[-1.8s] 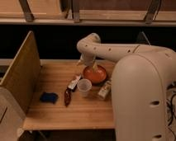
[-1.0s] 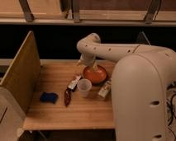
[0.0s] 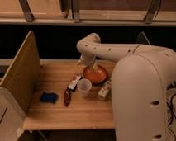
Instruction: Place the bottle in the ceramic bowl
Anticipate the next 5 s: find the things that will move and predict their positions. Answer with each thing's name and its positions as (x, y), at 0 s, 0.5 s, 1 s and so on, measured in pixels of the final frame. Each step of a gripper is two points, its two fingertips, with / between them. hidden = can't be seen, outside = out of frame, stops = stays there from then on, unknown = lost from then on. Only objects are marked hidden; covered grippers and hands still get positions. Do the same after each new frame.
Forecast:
robot's right gripper: (79, 66)/(96, 72) (80, 66)/(96, 72) (87, 62)/(102, 70) (87, 62)/(102, 70) (85, 62)/(100, 70) (83, 70)/(99, 77) (85, 73)/(102, 80) (85, 73)/(102, 80) (86, 74)/(102, 81) stops

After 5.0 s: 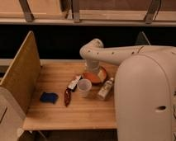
robot's right gripper: (86, 74)/(102, 81) (94, 75)/(109, 83) (94, 75)/(109, 83) (94, 75)/(109, 83) (92, 78)/(107, 86) (92, 78)/(107, 86) (91, 79)/(107, 86) (91, 82)/(107, 88) (91, 82)/(107, 88) (93, 83)/(108, 91) (102, 86)/(117, 96)

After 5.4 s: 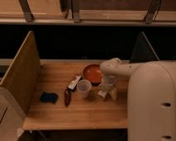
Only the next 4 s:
clear plastic bottle: (106, 89) (106, 89) (108, 90) (103, 79) (96, 72) (96, 70) (97, 70) (97, 71) (96, 77)
robot's right gripper: (100, 90)/(114, 99) (98, 94)/(111, 102) (104, 95)/(108, 98) (103, 85)/(104, 85) (93, 78)/(94, 79) (97, 77)/(98, 78) (93, 76)/(101, 79) (89, 75)/(105, 79) (89, 75)/(106, 79)

